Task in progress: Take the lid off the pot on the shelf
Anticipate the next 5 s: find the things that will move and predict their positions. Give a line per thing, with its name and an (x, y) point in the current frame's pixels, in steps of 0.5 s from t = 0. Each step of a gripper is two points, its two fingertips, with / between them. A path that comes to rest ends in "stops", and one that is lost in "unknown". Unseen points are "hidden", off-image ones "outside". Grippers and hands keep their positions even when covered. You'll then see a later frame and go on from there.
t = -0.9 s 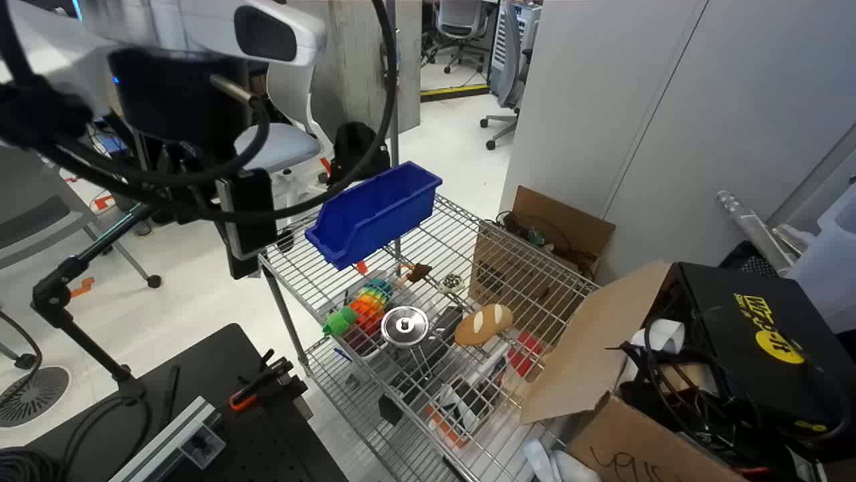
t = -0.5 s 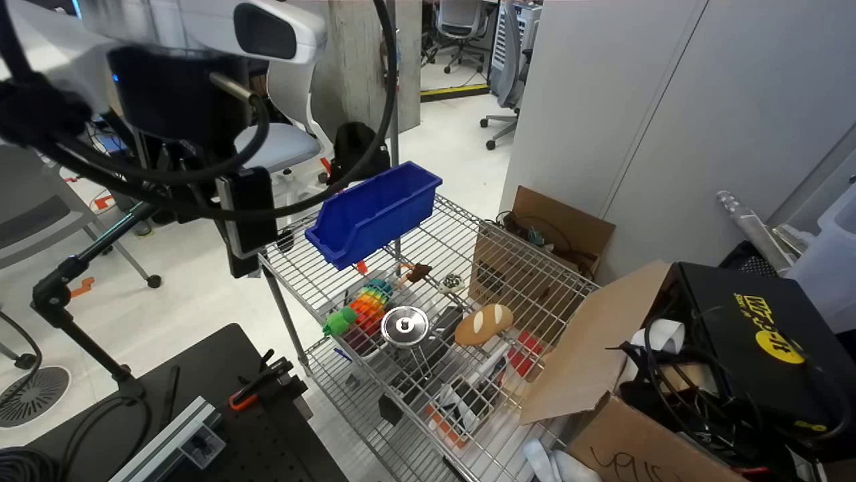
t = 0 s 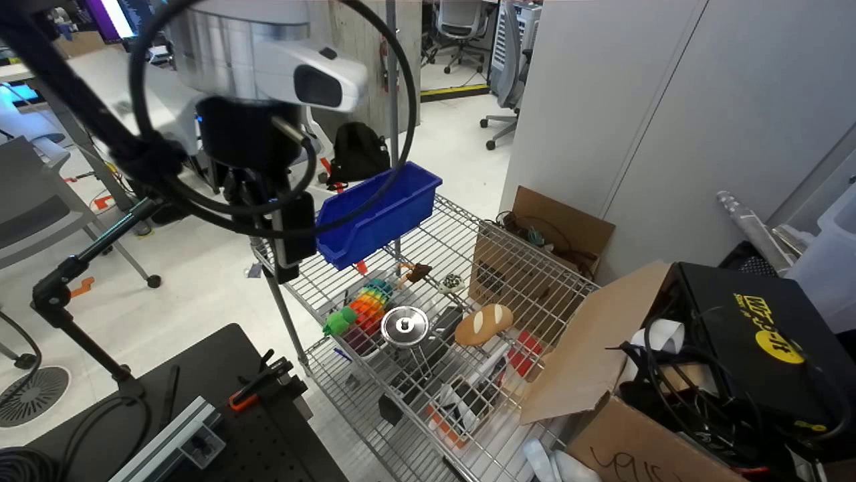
silver pot lid: (404, 325) (404, 325) (404, 325) (404, 325) (404, 325) (404, 325) (404, 325) (404, 325) (404, 325) (414, 307) (457, 320)
gripper: (287, 278)/(248, 233) (361, 284)/(330, 245) (397, 299)/(370, 263) (413, 314)/(391, 281) (414, 319)/(393, 288) (414, 326)/(395, 296) (415, 334)/(397, 303) (413, 331)/(401, 309) (411, 322)/(407, 315) (421, 307)/(418, 300) (464, 317)/(461, 309)

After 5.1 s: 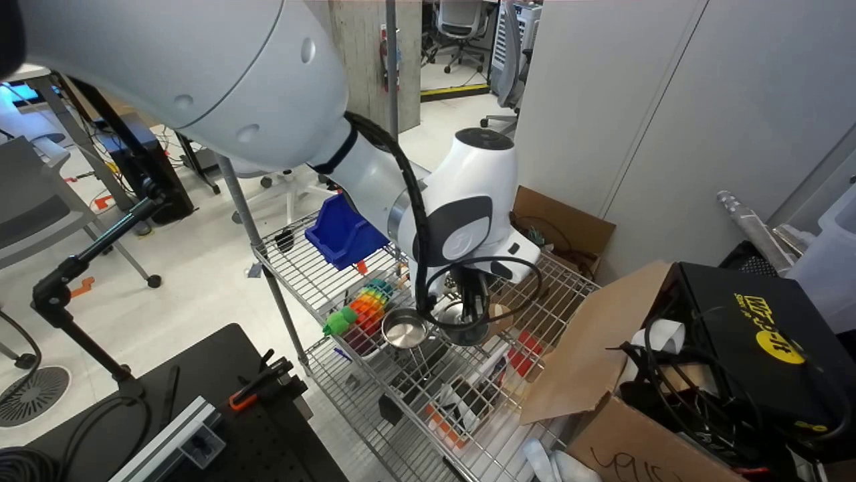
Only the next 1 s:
silver pot lid: (463, 323) (467, 356) (471, 388)
gripper: (470, 324)/(468, 316) (497, 372)/(496, 362) (482, 404)/(482, 394)

